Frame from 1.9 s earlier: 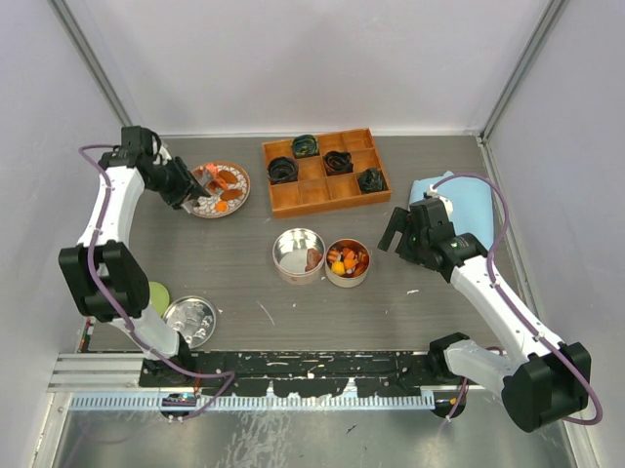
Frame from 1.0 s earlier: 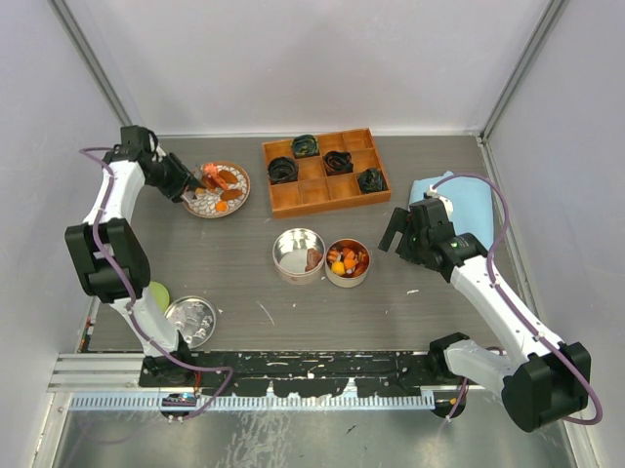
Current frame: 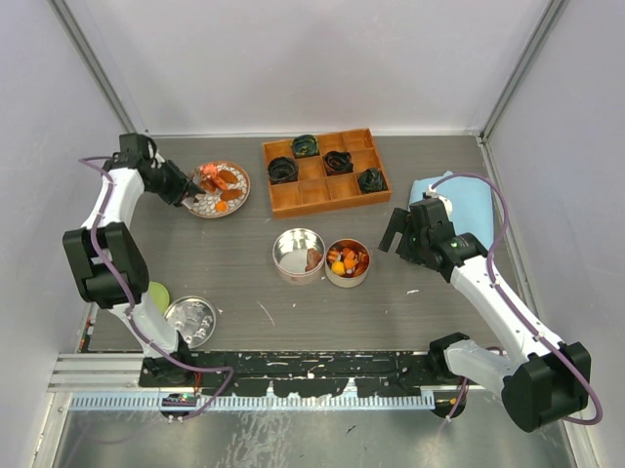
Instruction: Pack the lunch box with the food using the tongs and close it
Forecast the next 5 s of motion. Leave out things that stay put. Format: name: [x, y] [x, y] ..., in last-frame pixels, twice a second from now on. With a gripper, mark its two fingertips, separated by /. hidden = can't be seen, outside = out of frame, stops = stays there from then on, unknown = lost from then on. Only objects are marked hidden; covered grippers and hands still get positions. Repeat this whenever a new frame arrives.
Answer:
metal tongs: [192, 190] [189, 192] [190, 195] [194, 203] [240, 227] [253, 256] [263, 259] [256, 258] [254, 253] [247, 246] [214, 205]
dark red meat piece: [208, 183] [206, 184] [208, 184] [220, 183] [287, 208] [297, 246] [302, 251] [291, 251] [283, 257] stops
robot's left gripper: [198, 199]/[202, 193] [196, 200]/[200, 194] [194, 205]/[199, 199] [200, 214]/[204, 208] [243, 239]/[249, 236] [251, 272]/[258, 269] [261, 273]/[268, 271] [255, 271]/[264, 269] [255, 267]/[263, 265] [251, 262]/[259, 261] [214, 213]/[223, 208]

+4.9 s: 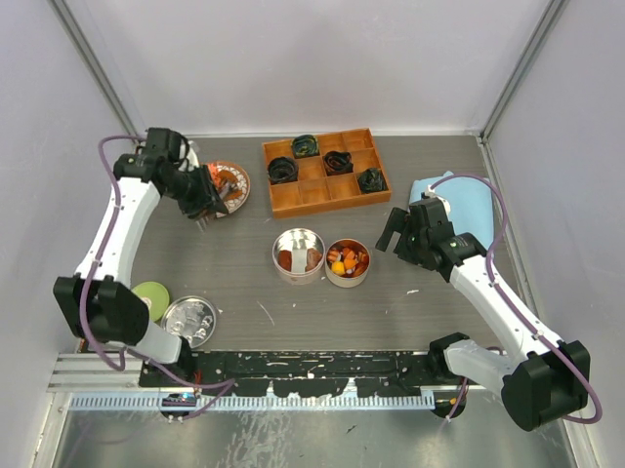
metal tongs: [215, 206] [208, 196] [205, 192] [206, 192] [207, 194] [207, 193] [224, 201] [263, 238] [270, 258] [270, 261] [268, 256]
orange spotted food piece: [219, 180] [219, 180] [219, 180] [219, 180] [218, 180] [217, 178] [242, 186] [293, 225] [301, 254] [299, 258] [297, 258]
robot's left gripper: [218, 216]/[227, 211] [207, 204]/[215, 197] [208, 202]/[216, 194] [210, 202]/[218, 194] [214, 203]/[220, 196] [212, 206]/[217, 200] [222, 203]/[227, 198] [267, 254]/[274, 251] [268, 274]/[275, 273] [268, 276]/[275, 274] [266, 271]/[276, 269]

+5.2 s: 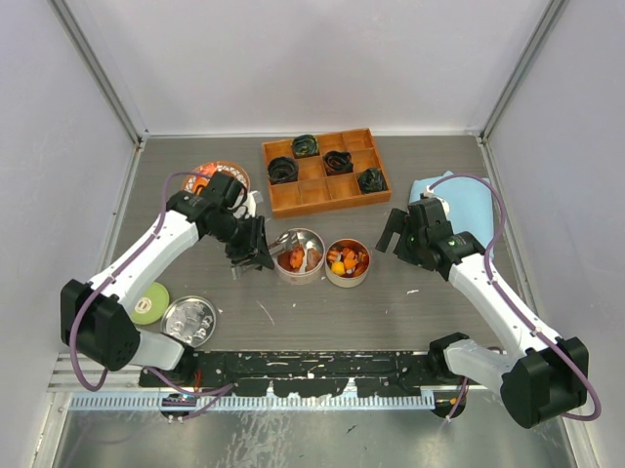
metal tongs: [267, 254] [261, 264] [266, 255] [267, 239] [234, 211] [204, 199] [204, 199] [205, 202] [207, 205] [206, 209] [202, 208]
robot's left gripper: [263, 268]/[272, 266] [261, 279]/[270, 277] [269, 283]/[277, 282] [266, 254]/[277, 253] [230, 225]/[241, 220] [204, 216]/[214, 207] [207, 213]/[216, 204] [209, 215]/[217, 207] [212, 217]/[219, 212] [211, 221]/[216, 218] [208, 218]/[216, 213]

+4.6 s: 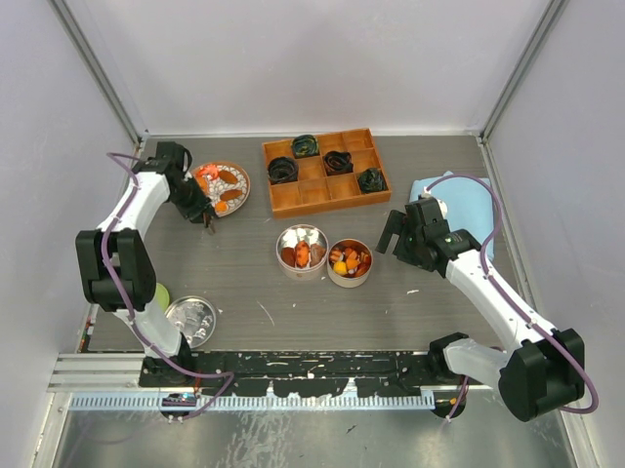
metal tongs: [205, 210] [201, 207] [197, 204] [194, 203] [191, 201] [187, 199] [188, 200] [193, 204] [203, 204] [232, 216] [259, 231]
orange drumstick-shaped food piece: [200, 182] [200, 182] [200, 182] [200, 182] [200, 182] [200, 182] [200, 182] [204, 183] [214, 185] [250, 197] [287, 212]
robot's left gripper: [211, 221]/[216, 218] [208, 217]/[215, 212] [202, 218]/[211, 212] [196, 219]/[207, 214] [193, 221]/[205, 218] [187, 214]/[199, 212] [188, 217]/[200, 215] [195, 220]/[202, 219] [201, 217]/[207, 215] [215, 218]/[222, 217] [262, 255]/[269, 256]

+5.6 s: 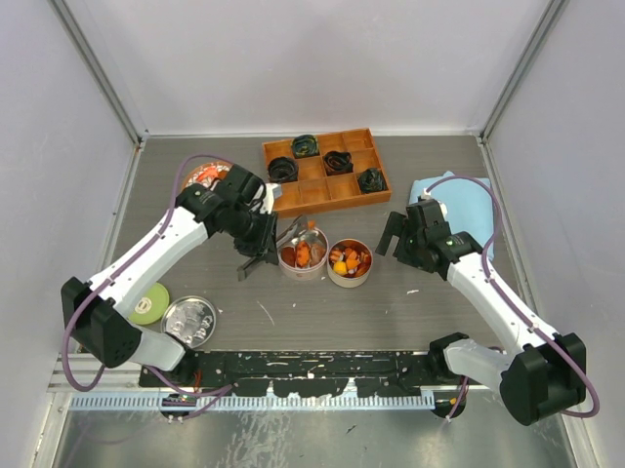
metal tongs: [274, 248] [277, 255] [283, 267] [283, 256] [269, 238] [245, 217] [221, 195] [218, 190] [223, 192] stops
orange drumstick-shaped food piece: [309, 229] [311, 241] [311, 251] stops
robot's left gripper: [271, 261]/[277, 261] [273, 269]/[279, 271] [278, 279]/[285, 281] [276, 271]/[287, 274] [249, 232]/[262, 232] [213, 209]/[226, 202] [216, 198]/[228, 190] [219, 196]/[231, 187] [224, 200]/[235, 191] [228, 200]/[238, 192] [229, 203]/[237, 197]

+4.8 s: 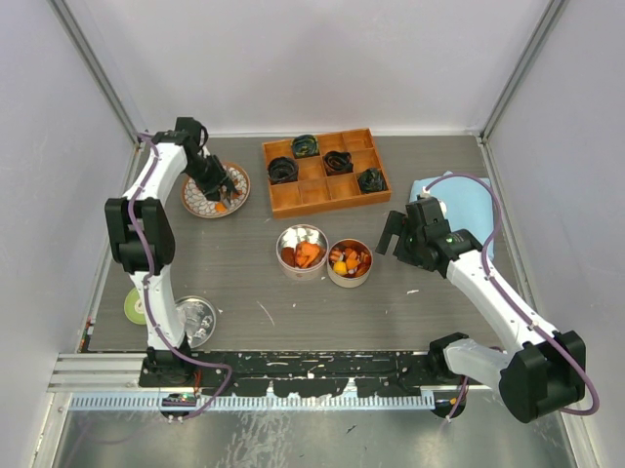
metal tongs: [226, 192] [222, 191] [219, 190] [229, 194] [256, 226] [274, 246] [268, 240] [238, 223] [219, 207] [223, 206] [226, 207]
brown chicken wing piece: [228, 176] [228, 177] [229, 179] [246, 182] [279, 216] [296, 243] stops
robot's left gripper: [229, 201]/[237, 194] [226, 202]/[234, 196] [222, 201]/[229, 195] [222, 204]/[230, 199] [267, 250]/[277, 250] [263, 260]/[275, 263] [262, 252]/[275, 256] [221, 226]/[234, 224] [221, 219]/[234, 213] [223, 214]/[235, 206] [223, 212]/[235, 203]

